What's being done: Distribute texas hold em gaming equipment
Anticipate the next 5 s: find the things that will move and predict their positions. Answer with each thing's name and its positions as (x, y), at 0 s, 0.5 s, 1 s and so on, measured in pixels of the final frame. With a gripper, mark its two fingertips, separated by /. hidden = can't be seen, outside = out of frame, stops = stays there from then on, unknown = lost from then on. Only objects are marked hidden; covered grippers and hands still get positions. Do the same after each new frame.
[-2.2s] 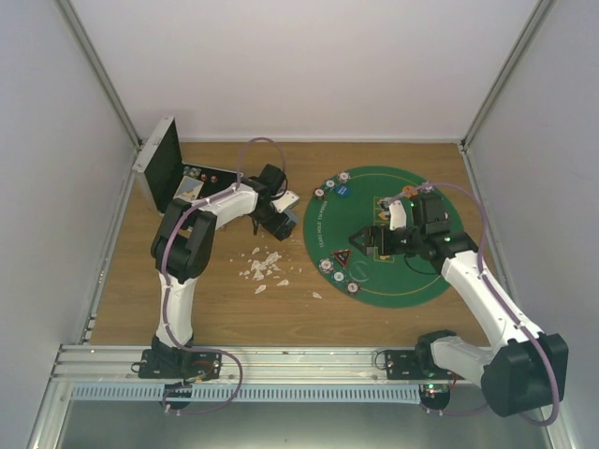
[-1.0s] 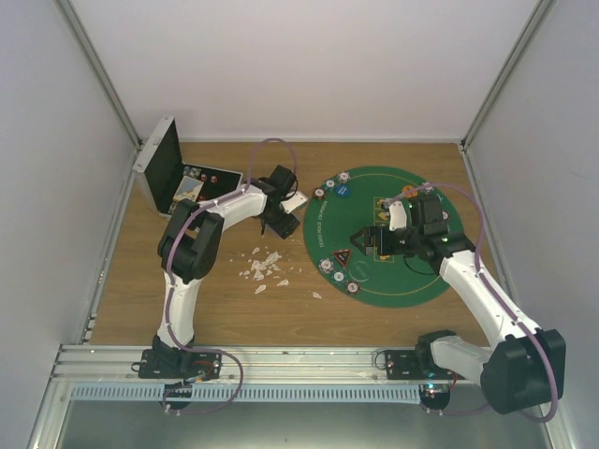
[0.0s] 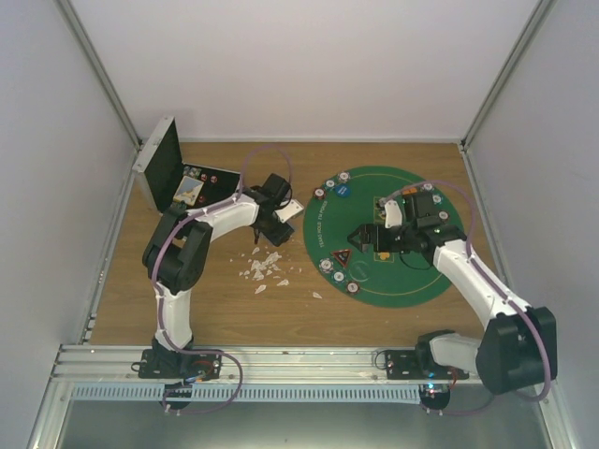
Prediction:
deck of blue-backed cards: (285, 224) (298, 244) (304, 256) (310, 261) stops
robot's left gripper: (275, 228)/(287, 241) (289, 248)/(299, 263) (294, 255)/(303, 271) (300, 260)/(308, 277) stops
robot's right gripper: (349, 239)/(374, 239) (337, 241)/(359, 246) (319, 251)/(335, 258) (308, 259)/(322, 263) (312, 262)/(323, 264) (316, 258)/(327, 260) (316, 257)/(320, 258) (319, 259)/(319, 259) (321, 261)/(321, 261) stops

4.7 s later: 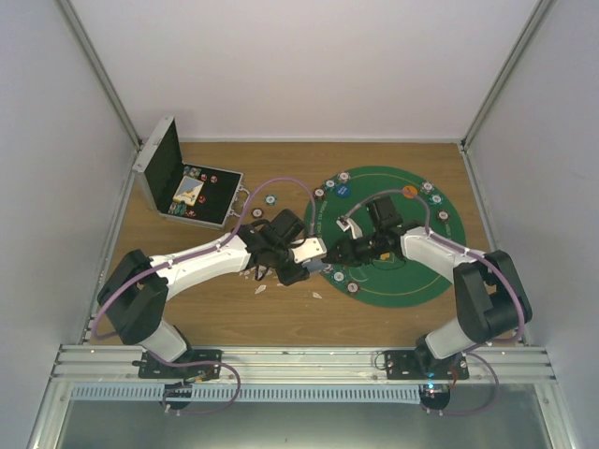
deck of blue-backed cards: (313, 263) (313, 263) (312, 262) (306, 258) (302, 255) (298, 252) (297, 251) (297, 251) (301, 254) (307, 259) (312, 265)
blue-backed playing card: (315, 261) (315, 261) (327, 253) (364, 235) (370, 195) (369, 186) (364, 184) stops
robot's left gripper: (300, 260)/(307, 278) (300, 260)/(307, 277) (298, 258)/(306, 276) (294, 254)/(302, 271) (291, 249)/(300, 266) (287, 247)/(296, 264) (285, 247)/(295, 264) (285, 246)/(295, 263) (287, 248)/(296, 264) (299, 257)/(306, 274) (305, 264)/(312, 282)
robot's right gripper: (323, 260)/(328, 261) (322, 260)/(323, 260) (337, 252)/(337, 252) (376, 237)/(376, 237) (377, 199)/(377, 199) (374, 190)/(374, 190) (369, 191)/(369, 191) (367, 187)/(369, 193) (393, 178)/(404, 203) (357, 221)/(380, 231) (326, 257)/(343, 258)

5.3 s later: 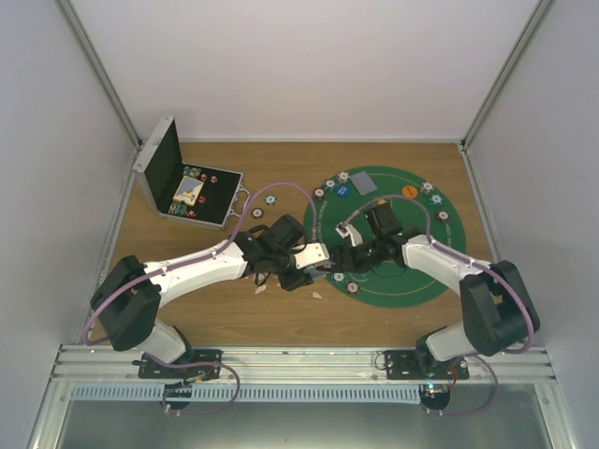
blue-backed playing card: hidden (316, 268) (318, 267) (319, 267) (322, 265) (342, 255) (382, 237) (418, 221) (425, 213) stops
robot's right gripper: (317, 268)/(334, 268) (317, 266)/(329, 266) (321, 264)/(332, 264) (323, 264)/(329, 264) (326, 264)/(326, 264) (354, 246)/(354, 246) (404, 233)/(404, 233) (428, 225)/(428, 225) (433, 219)/(433, 219) (431, 221)/(431, 222) (431, 212)/(437, 228)

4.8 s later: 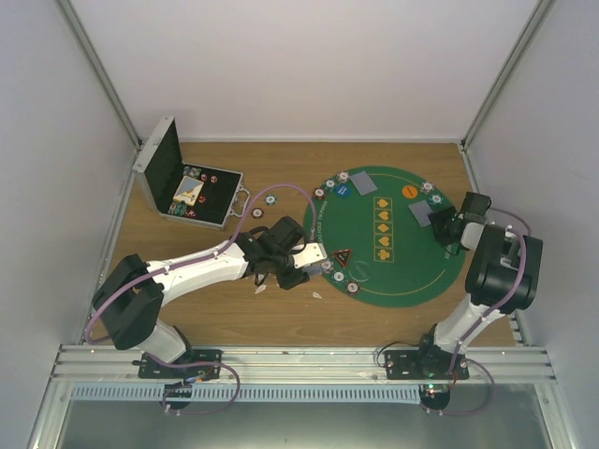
blue-backed playing card: hidden hidden hidden hidden hidden (315, 268) (316, 268) (317, 267) (318, 267) (319, 267) (338, 257)
robot's right gripper: (430, 215)/(433, 226) (407, 205)/(422, 222) (331, 258)/(345, 263) (316, 271)/(328, 273) (315, 266)/(326, 268) (319, 265)/(329, 267) (320, 265)/(329, 267) (317, 269)/(325, 271) (320, 267)/(326, 268) (324, 265)/(325, 265) (336, 259)/(336, 259)

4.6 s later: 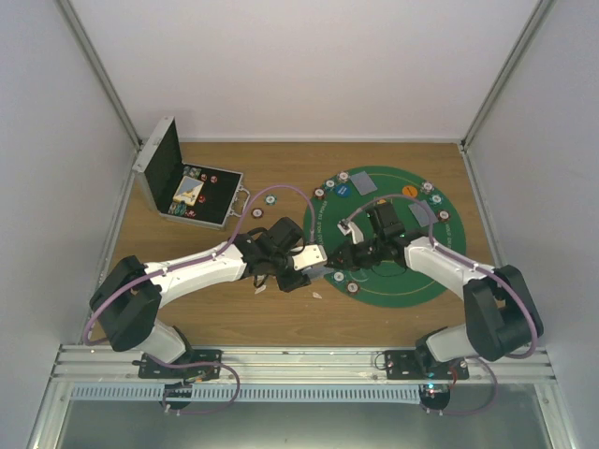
blue-backed playing card: (319, 267) (345, 253) (374, 253) (377, 256) (378, 256) (380, 262) (384, 273) (379, 267) (375, 263) stops
robot's right gripper: (326, 264)/(326, 264) (350, 253)/(350, 253) (385, 257)/(385, 257) (387, 260)/(387, 260) (388, 260)/(388, 260) (390, 267)/(390, 268) (395, 278)/(395, 278) (391, 272)/(391, 273) (385, 267)/(386, 268) (388, 251)/(402, 267) (337, 244)/(354, 248)

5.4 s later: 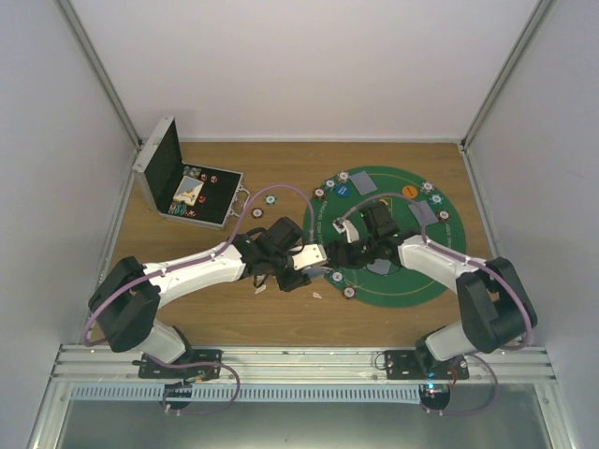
blue-backed playing card: hidden hidden (314, 268) (316, 267) (318, 267) (328, 261) (345, 237) (367, 200) (368, 184) (367, 188) (368, 189)
robot's right gripper: (314, 262)/(329, 263) (311, 264)/(325, 264) (313, 266)/(326, 265) (319, 264)/(330, 263) (321, 262)/(325, 262) (330, 259)/(330, 259) (363, 238)/(363, 238) (379, 205)/(379, 205) (376, 184)/(376, 184) (376, 189)/(378, 194) (391, 180)/(405, 193)

